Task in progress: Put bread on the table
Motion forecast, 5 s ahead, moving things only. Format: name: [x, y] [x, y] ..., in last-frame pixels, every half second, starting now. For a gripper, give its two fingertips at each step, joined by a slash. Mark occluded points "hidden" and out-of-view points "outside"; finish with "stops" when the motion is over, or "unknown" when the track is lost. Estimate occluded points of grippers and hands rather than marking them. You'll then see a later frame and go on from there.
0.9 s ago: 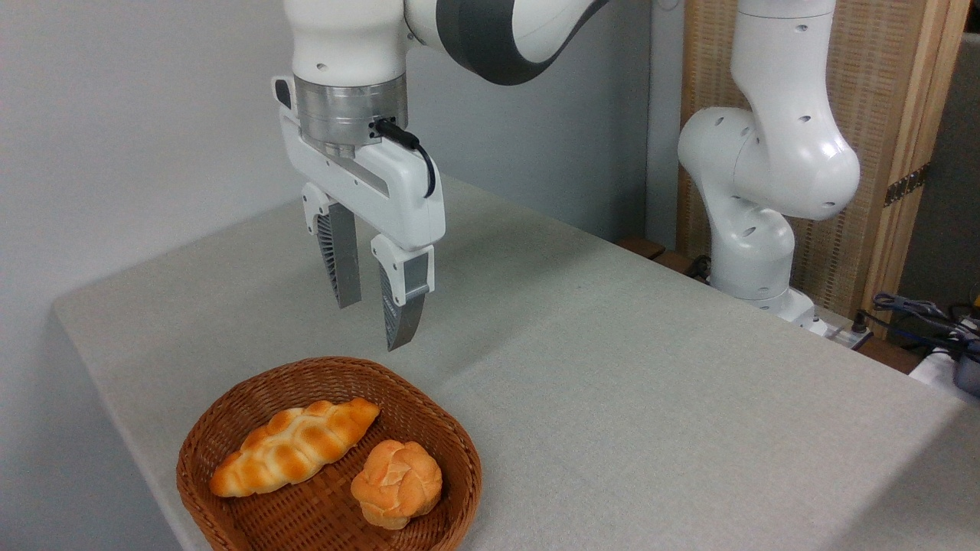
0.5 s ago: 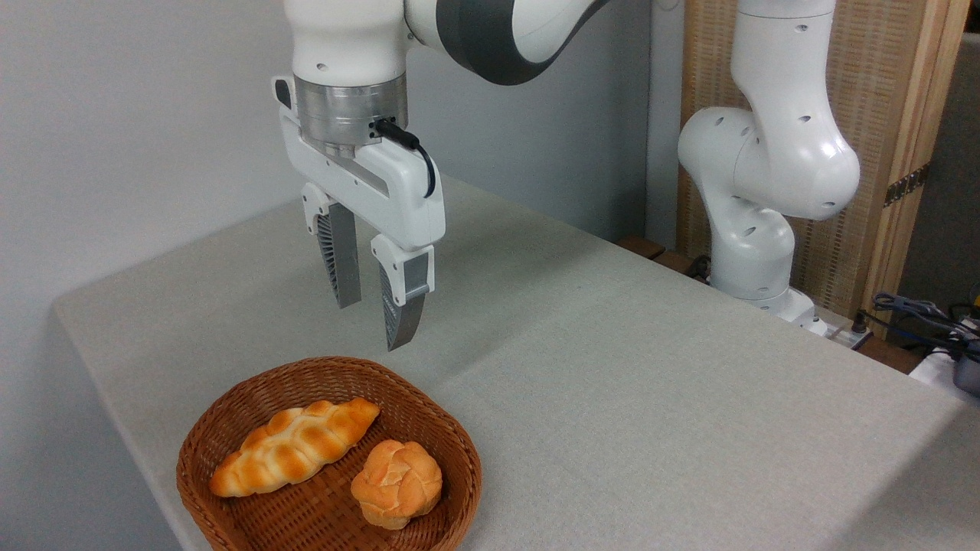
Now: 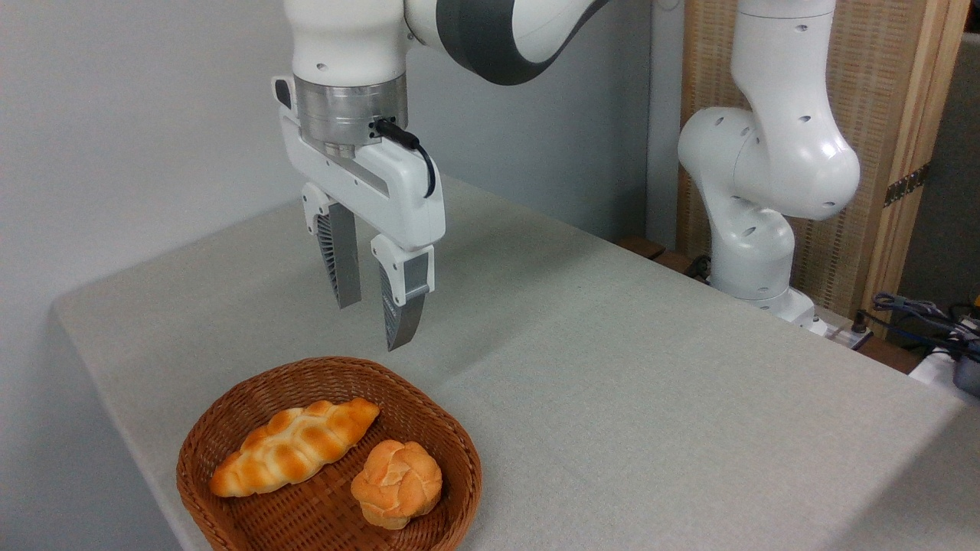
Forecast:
round knotted bread roll: [397, 484] [397, 484] [395, 484] [393, 485] [390, 479] [388, 472] [387, 469] [386, 466] [391, 415] [416, 360] [423, 346]
robot gripper: [348, 305]/[395, 347] [338, 337]/[386, 383] [356, 393]/[397, 439] [373, 450]/[409, 495] [382, 477]/[410, 515] [382, 478]/[404, 510] [380, 476]/[399, 504] [379, 473]/[393, 497] [380, 414]/[393, 436] [402, 355]/[415, 374] [422, 342]/[439, 361]

